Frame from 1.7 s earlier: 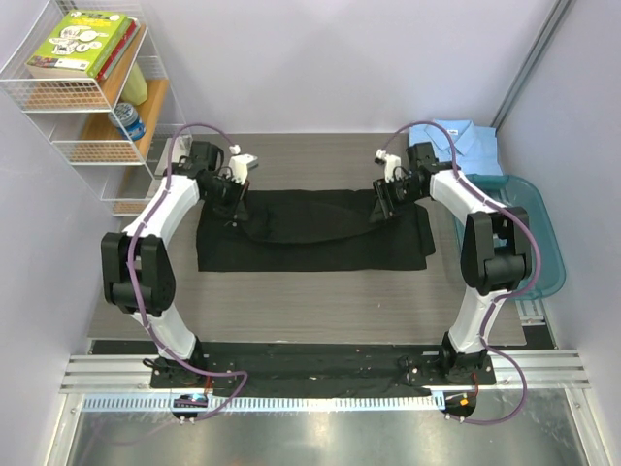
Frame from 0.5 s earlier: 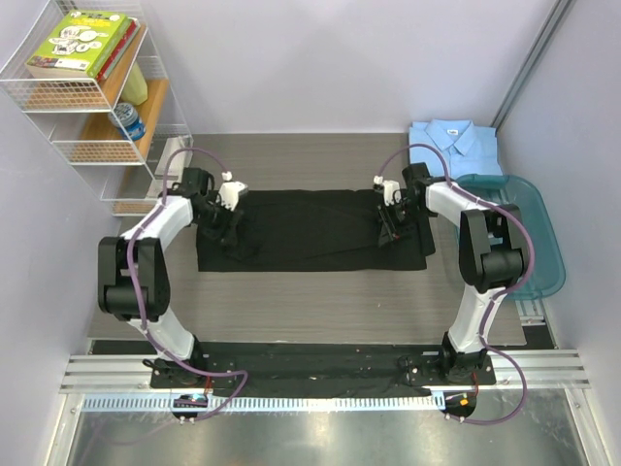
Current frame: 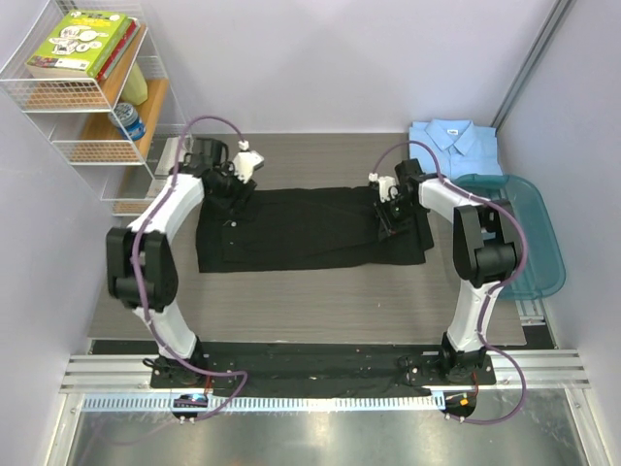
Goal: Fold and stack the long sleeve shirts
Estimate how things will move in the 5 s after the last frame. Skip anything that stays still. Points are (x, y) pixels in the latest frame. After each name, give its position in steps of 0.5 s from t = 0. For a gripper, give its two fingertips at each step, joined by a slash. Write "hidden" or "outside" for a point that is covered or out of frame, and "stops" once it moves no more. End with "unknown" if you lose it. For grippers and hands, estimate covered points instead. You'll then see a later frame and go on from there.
black long sleeve shirt: (312, 229) (287, 226) (289, 239) (292, 244) (303, 242) (322, 240) (324, 237) (325, 234) (326, 229) (328, 224) (329, 221)
robot's left gripper: (234, 200)/(244, 210) (220, 230)/(226, 236) (264, 275)/(267, 281) (263, 264)/(267, 271) (290, 282)/(294, 288) (299, 260)/(307, 267) (268, 230)/(279, 236) (283, 239)/(292, 244) (286, 241)/(293, 245) (287, 227)/(295, 230) (269, 166)/(288, 201)
robot's right gripper: (379, 241)/(383, 239) (359, 213)/(363, 210) (348, 173)/(355, 167) (353, 169)/(366, 161) (358, 201)/(369, 198) (352, 193)/(360, 190) (351, 180)/(360, 176) (347, 186)/(359, 182) (346, 220)/(354, 217) (343, 203)/(354, 199) (364, 152)/(388, 120)

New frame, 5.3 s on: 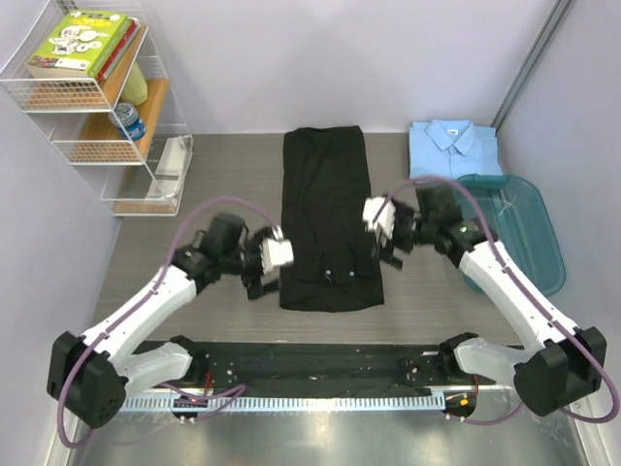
black long sleeve shirt: (329, 221) (329, 221) (329, 220) (327, 234) (327, 230) (326, 217) (327, 211) (326, 208) (326, 207) (326, 209) (327, 216)
robot's left gripper: (274, 253)/(280, 288) (292, 280)/(288, 314) (302, 272)/(301, 288) (296, 301)/(296, 301) (289, 291)/(289, 291) (288, 249)/(288, 249) (289, 226)/(289, 226) (289, 229)/(289, 229) (290, 227)/(290, 227) (281, 186)/(286, 201) (280, 218)/(291, 227)
robot's right gripper: (372, 254)/(379, 220) (381, 315)/(374, 282) (364, 283)/(361, 269) (366, 299)/(366, 299) (366, 287)/(366, 287) (364, 248)/(364, 248) (362, 226)/(362, 226) (358, 226)/(358, 226) (359, 227)/(359, 227) (369, 213)/(374, 185) (358, 224)/(369, 214)

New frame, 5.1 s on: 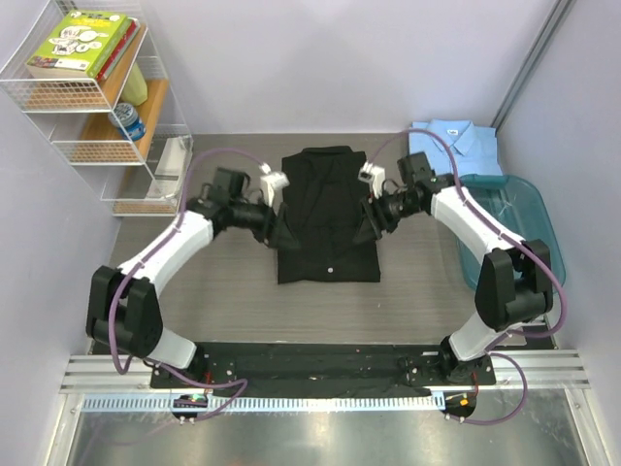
black long sleeve shirt: (327, 217) (327, 217) (327, 217) (327, 217) (327, 216) (328, 212) (327, 207) stops
robot's left gripper: (290, 237)/(300, 244) (304, 257)/(312, 255) (272, 227)/(284, 227) (276, 235)/(286, 236) (287, 234)/(287, 234) (288, 222)/(288, 222) (286, 211)/(286, 211) (285, 198)/(285, 198) (283, 203)/(288, 204) (300, 175)/(308, 175) (330, 219)/(337, 216)
robot's right gripper: (355, 240)/(363, 233) (347, 258)/(354, 256) (365, 227)/(379, 223) (365, 233)/(376, 230) (369, 229)/(369, 229) (371, 217)/(371, 217) (370, 201)/(370, 201) stops

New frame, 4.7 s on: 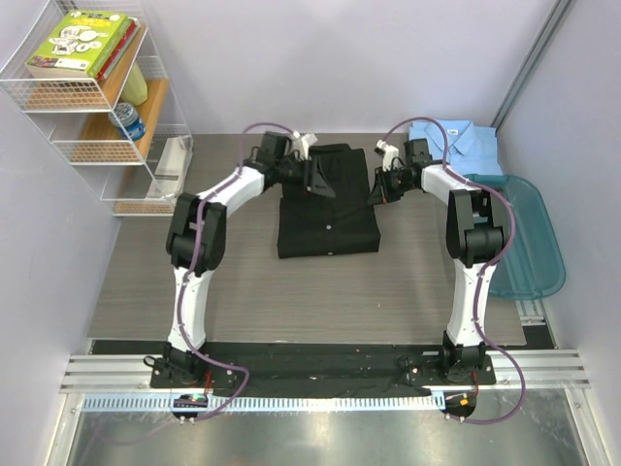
black long sleeve shirt: (327, 202) (327, 202) (326, 202) (325, 203) (324, 204) (324, 206) (327, 209) (325, 209) (322, 212) stops
robot's left gripper: (327, 195)/(334, 194) (329, 218)/(335, 215) (328, 218)/(335, 215) (328, 218)/(335, 216) (315, 234)/(321, 232) (296, 258)/(302, 253) (291, 257)/(298, 254) (299, 259)/(306, 254) (289, 275)/(300, 269) (289, 265)/(305, 256) (289, 249)/(303, 241)
robot's right gripper: (369, 203)/(369, 203) (361, 195)/(369, 194) (338, 225)/(343, 226) (345, 250)/(350, 252) (345, 250)/(350, 252) (346, 251)/(351, 253) (350, 246)/(355, 247) (352, 272)/(357, 275) (355, 274)/(364, 281) (323, 252)/(336, 253) (331, 235)/(344, 243)

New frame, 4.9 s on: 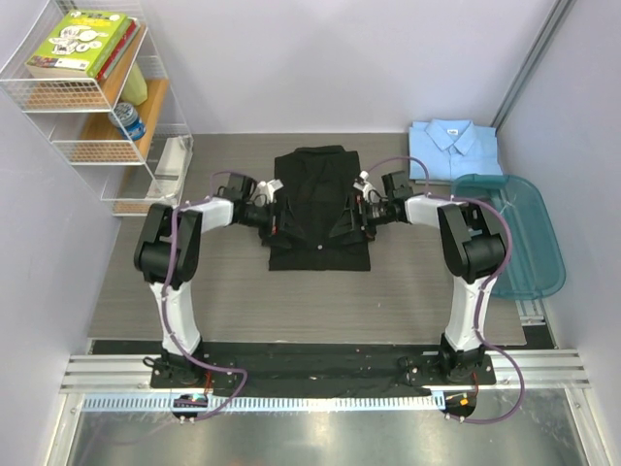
black long sleeve shirt: (318, 211) (319, 211) (319, 212) (319, 212) (319, 212) (319, 210) (319, 210) (319, 210) (319, 211) (319, 212) (318, 242)
robot's left gripper: (291, 245)/(305, 236) (311, 261)/(322, 254) (306, 264)/(316, 254) (282, 266)/(293, 256) (270, 251)/(284, 248) (286, 224)/(302, 217) (262, 216)/(282, 213) (278, 252)/(285, 287) (308, 256)/(310, 279) (311, 265)/(311, 265) (310, 292)/(310, 292)
robot's right gripper: (330, 236)/(343, 242) (314, 240)/(323, 252) (323, 247)/(332, 262) (343, 255)/(352, 269) (351, 247)/(362, 256) (334, 210)/(346, 216) (332, 219)/(341, 224) (314, 223)/(318, 222) (317, 236)/(321, 236) (317, 236)/(321, 236) (324, 214)/(333, 212)

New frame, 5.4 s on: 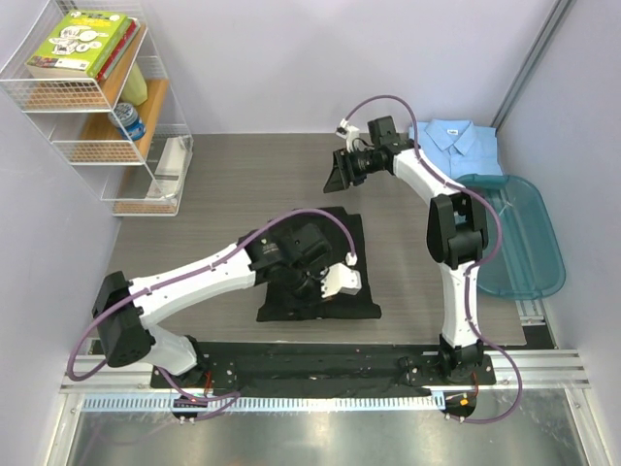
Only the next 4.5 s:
robot's left gripper: (312, 315)/(312, 315) (319, 270)/(319, 270) (315, 237)/(315, 237) (309, 234)/(309, 234) (286, 210)/(292, 220) (263, 229)/(274, 234) (276, 233)/(284, 240) (283, 231)/(283, 231) (281, 230)/(281, 230) (274, 225)/(280, 228)
robot's right gripper: (324, 192)/(332, 188) (321, 227)/(326, 224) (323, 233)/(325, 231) (322, 226)/(327, 221) (355, 202)/(367, 203) (351, 215)/(363, 213) (341, 234)/(346, 222) (342, 223)/(342, 223) (343, 230)/(344, 230) (350, 229)/(353, 226)

